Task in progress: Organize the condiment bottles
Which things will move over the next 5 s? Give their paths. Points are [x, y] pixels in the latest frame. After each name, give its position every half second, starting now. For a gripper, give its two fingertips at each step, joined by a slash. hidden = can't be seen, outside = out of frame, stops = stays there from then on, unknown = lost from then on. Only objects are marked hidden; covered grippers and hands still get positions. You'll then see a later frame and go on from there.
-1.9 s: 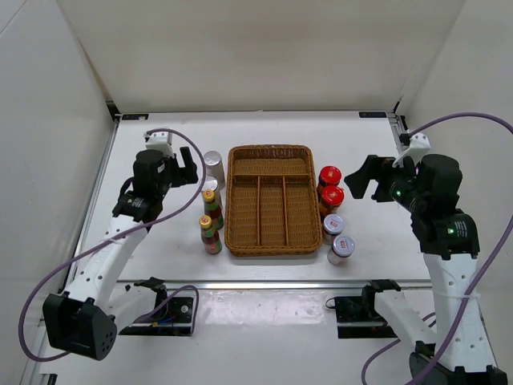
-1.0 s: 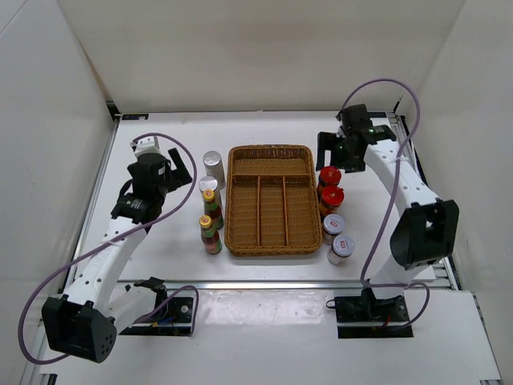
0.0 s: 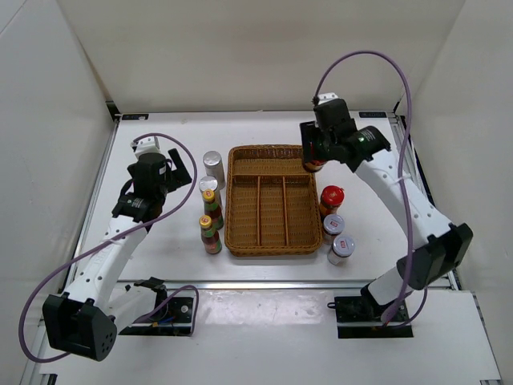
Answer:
red-lidded sauce jar: [316, 159] [305, 193] [303, 192] stops
red-lidded sauce jar: [330, 201] [330, 201] [331, 201] [331, 201] [331, 202] [333, 204] [339, 190] [323, 197] [310, 222] [305, 224] [304, 222]
robot's right gripper: [308, 154]/[330, 150] [296, 187]/[317, 182] [291, 186]/[312, 183] [329, 166]/[360, 169] [325, 188]/[353, 192] [323, 194]/[344, 197] [337, 180]/[358, 184] [317, 180]/[340, 180] [301, 210]/[322, 208] [294, 210]/[321, 207] [322, 196]/[352, 198]

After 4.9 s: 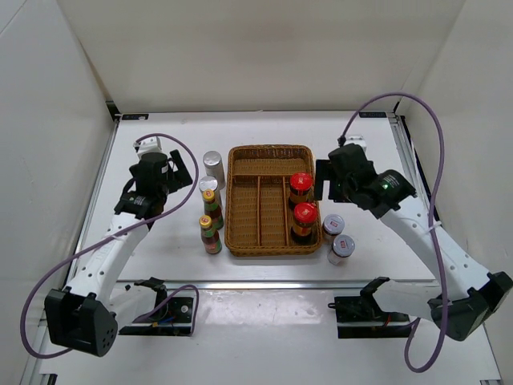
small white-lidded jar: [333, 229] [333, 229] [333, 229] [333, 229] [336, 172] [315, 168] [294, 164] stops
small white-lidded jar: [341, 249] [341, 249] [341, 249] [341, 249] [341, 249] [341, 249] [341, 249] [341, 249] [341, 249] [339, 250] [348, 214]
robot's right gripper: [318, 191]/[350, 192] [329, 221]/[358, 224] [320, 220]/[344, 224] [325, 221]/[344, 224] [328, 163]/[347, 166] [295, 143]/[312, 145] [285, 158]/[306, 158] [336, 160]/[366, 167] [332, 229]/[359, 239] [326, 246]/[349, 256] [341, 220]/[361, 228]

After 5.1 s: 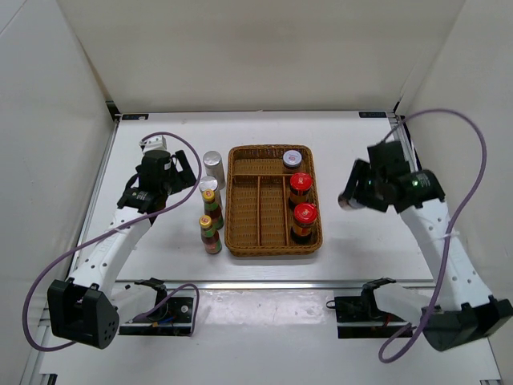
small white-lidded jar: [352, 200] [277, 139] [271, 157] [268, 162] stops
yellow-capped sauce bottle: [212, 210] [212, 210] [212, 210] [212, 210] [212, 210] [212, 210] [212, 210] [210, 210] [208, 197] [235, 166] [269, 187]
robot's left gripper: [166, 182]/[191, 174] [166, 182]/[192, 174] [166, 183]/[192, 174] [167, 183]/[192, 175] [172, 177]/[198, 172] [194, 179]/[216, 182] [198, 191]/[219, 194] [201, 192]/[212, 193] [193, 180]/[205, 181] [225, 140]/[237, 142] [265, 162]/[275, 165]
robot's right gripper: [343, 196]/[364, 203] [268, 132]/[287, 131] [263, 160]/[279, 156] [258, 156]/[281, 148] [291, 159]/[323, 152] [301, 195]/[332, 189] [300, 197]/[331, 190] [303, 197]/[334, 191] [305, 197]/[336, 191] [312, 202]/[343, 196] [328, 210]/[361, 203]

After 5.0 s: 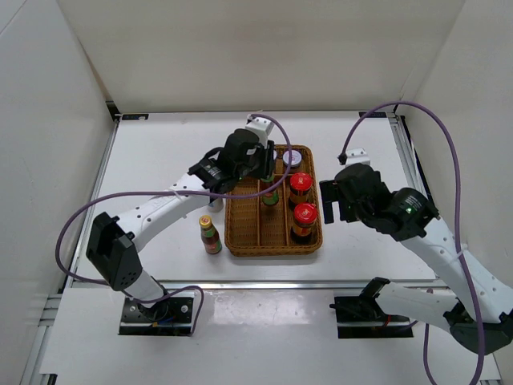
yellow-capped sauce bottle: [210, 236] [210, 236] [210, 236] [210, 236] [210, 236] [214, 224] [252, 206] [273, 211] [273, 214] stops
robot's left gripper: [263, 161]/[274, 164] [266, 167]/[286, 174] [213, 171]/[243, 179] [188, 209]/[216, 215] [195, 217]/[214, 220] [208, 206]/[220, 209] [253, 185]/[264, 189] [273, 192]/[284, 197] [266, 188]/[292, 198] [216, 160]/[248, 163] [191, 182]/[218, 182]
robot's right gripper: [327, 209]/[360, 203] [332, 215]/[365, 209] [329, 217]/[362, 211] [318, 218]/[348, 210] [319, 217]/[350, 210] [321, 217]/[352, 209] [324, 217]/[355, 210] [334, 220]/[366, 213] [339, 222]/[372, 215] stops

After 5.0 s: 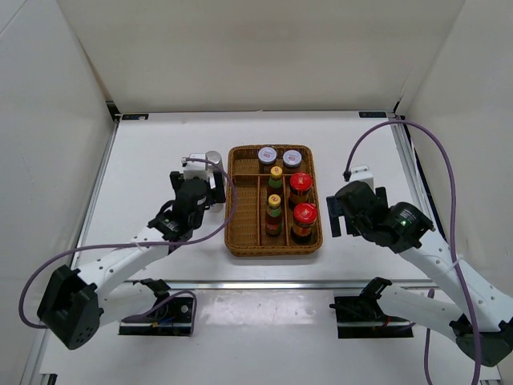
silver-topped white shaker: [212, 192] [212, 192] hidden [243, 185] stops
silver-topped white shaker: [214, 169] [214, 169] hidden [214, 169] hidden hidden [213, 170] [223, 188] [234, 207] [241, 211] [243, 213]
robot's left gripper: [191, 181]/[218, 181] [200, 183]/[218, 182] [217, 166]/[237, 168] [234, 172]/[252, 175] [212, 146]/[241, 145] [195, 153]/[220, 152] [204, 159]/[222, 159] [193, 141]/[214, 143] [219, 195]/[237, 201] [234, 202]/[251, 208] [230, 182]/[257, 190]

